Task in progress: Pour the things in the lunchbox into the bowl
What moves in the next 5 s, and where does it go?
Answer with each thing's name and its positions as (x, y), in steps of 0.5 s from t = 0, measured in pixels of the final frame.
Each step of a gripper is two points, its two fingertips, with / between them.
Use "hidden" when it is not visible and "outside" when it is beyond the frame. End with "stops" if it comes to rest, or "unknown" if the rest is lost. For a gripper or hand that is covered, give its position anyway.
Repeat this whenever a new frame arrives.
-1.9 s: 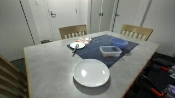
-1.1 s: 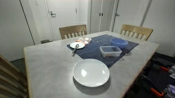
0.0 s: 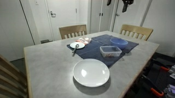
gripper: (123, 12)/(109, 5) (116, 22)/(102, 18) (111, 31)/(98, 27) (109, 37)/(97, 33) (109, 37)/(97, 35) (112, 41)/(100, 41) (114, 43)/(103, 45) (110, 44)/(99, 44) (109, 47)/(98, 47) (106, 48)/(96, 48) (104, 48)/(94, 48)

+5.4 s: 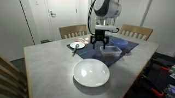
clear plastic lunchbox: (111, 51) (110, 51) (109, 51) (110, 51) (110, 51) (110, 49) (113, 45) (115, 42) (117, 38) (118, 37) (119, 34)
brown food pieces: (109, 55) (108, 55) (108, 55) (108, 55) (109, 55) (109, 52) (112, 48) (115, 44) (117, 40) (118, 40) (119, 39)
gripper: (103, 49)/(94, 49) (102, 50)/(95, 50) (99, 51)/(98, 51) (100, 51)/(99, 51) (101, 50)/(100, 50) (101, 48)/(100, 48) (104, 43)/(103, 43) (109, 36)/(108, 36) (109, 36)/(108, 36) (112, 35)/(112, 34) (115, 29)/(115, 29)

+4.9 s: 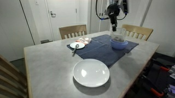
clear plastic lunchbox: (118, 35) (120, 32) (121, 32) (123, 32) (124, 32) (124, 31) (124, 31) (124, 31) (124, 29) stops
brown food pieces: (119, 40) (119, 38) (119, 38) (119, 38) (119, 38) (119, 38) (119, 37) (119, 37) (118, 35) stops
gripper: (114, 31)/(114, 31) (116, 27)/(116, 26) (119, 27)/(119, 26) (123, 26)/(123, 25) (125, 26)/(126, 25) (126, 26)/(127, 25) (128, 27)/(129, 26) (128, 25)/(129, 25) (128, 23)/(129, 22) (129, 21)/(130, 20) (129, 23)/(130, 22)

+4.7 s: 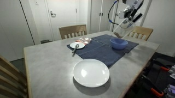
gripper: (129, 22)/(130, 21) (130, 24)/(131, 23) (130, 24)/(131, 23) (130, 24)/(131, 23) (129, 24)/(130, 23) (131, 24)/(132, 24) (132, 25)/(132, 24) (132, 26)/(133, 25) (130, 26)/(131, 25) stops

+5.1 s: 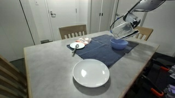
clear plastic lunchbox: (123, 30) (123, 30) (124, 30) (123, 27) (122, 24) (119, 24) (112, 25) (106, 27) (103, 30) (106, 34) (104, 39)
gripper: (130, 26)/(131, 25) (130, 25)/(131, 25) (131, 25)/(132, 25) (130, 24)/(131, 23) (129, 18)/(130, 17) (123, 15)/(124, 15) (112, 16)/(113, 15) (103, 20)/(103, 19) (97, 25)/(96, 25) (97, 31)/(96, 31) (97, 38)/(96, 38)

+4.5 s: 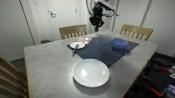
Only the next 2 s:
clear plastic lunchbox: (106, 34) (104, 39) (102, 44) (101, 47) (100, 48)
gripper: (97, 32)/(96, 31) (96, 38)/(96, 38) (94, 43)/(93, 43) (94, 45)/(90, 45) (95, 43)/(87, 43)

